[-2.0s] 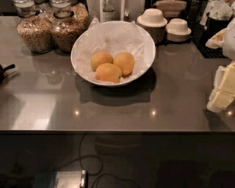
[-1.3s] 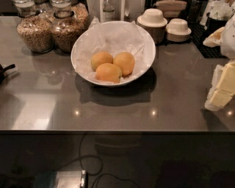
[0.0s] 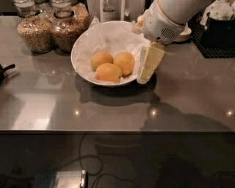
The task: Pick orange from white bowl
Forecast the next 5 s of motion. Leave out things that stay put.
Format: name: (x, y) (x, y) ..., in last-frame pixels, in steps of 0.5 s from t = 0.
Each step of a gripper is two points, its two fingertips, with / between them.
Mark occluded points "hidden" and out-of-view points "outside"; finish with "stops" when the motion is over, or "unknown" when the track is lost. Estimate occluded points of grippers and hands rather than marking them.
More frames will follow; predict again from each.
robot gripper: (141, 82)/(133, 31) (137, 77)/(127, 28) (132, 70)/(118, 25) (128, 65)/(113, 25) (129, 68)/(119, 31) (129, 69)/(120, 33) (129, 73)/(124, 39) (128, 76)/(123, 40) (126, 76)/(122, 39) (123, 76)/(120, 41) (122, 73)/(119, 49)

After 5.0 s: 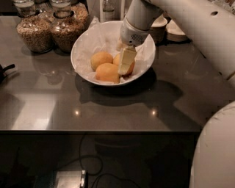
orange: (124, 64) (124, 64) (124, 65) (124, 64) (124, 64) (124, 64) (124, 64) (123, 65) (124, 65) (128, 64) (135, 58)
robot gripper: (122, 73)/(119, 49) (121, 71)/(119, 52) (121, 67)/(119, 53) (121, 70)/(119, 51) (122, 73)/(120, 49) (122, 76)/(120, 48) (124, 79)/(121, 52) (123, 80)/(120, 53) (122, 79)/(119, 54) (123, 75)/(123, 54) (130, 69)/(130, 49)

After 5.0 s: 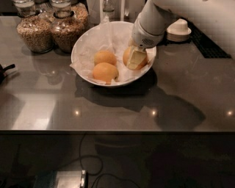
orange: (135, 58) (126, 63) (123, 64) stops
robot gripper: (130, 69)/(130, 49) (135, 51)/(133, 44) (133, 45)/(131, 42) (131, 47)/(128, 42) (130, 54)/(128, 42) (129, 61)/(127, 42) (131, 70)/(128, 34) (128, 67)/(125, 39) (124, 63)/(122, 44) (122, 69)/(120, 49) (121, 73)/(118, 51)

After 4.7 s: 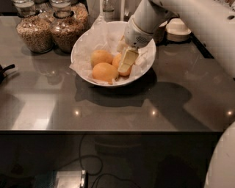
robot gripper: (121, 71)/(119, 50) (121, 74)/(118, 51) (121, 76)/(117, 53) (125, 75)/(123, 53) (128, 73)/(127, 53) (128, 73)/(128, 51) (127, 73)/(127, 47) (124, 74)/(124, 48) (122, 76)/(121, 51) (120, 77)/(119, 53) (121, 73)/(122, 51)

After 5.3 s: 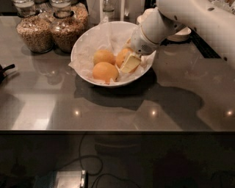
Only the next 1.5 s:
orange: (127, 61) (135, 47) (141, 33) (138, 33)
robot gripper: (123, 71)/(124, 48) (128, 60)/(131, 33) (133, 50)/(135, 17) (128, 55)/(128, 11)

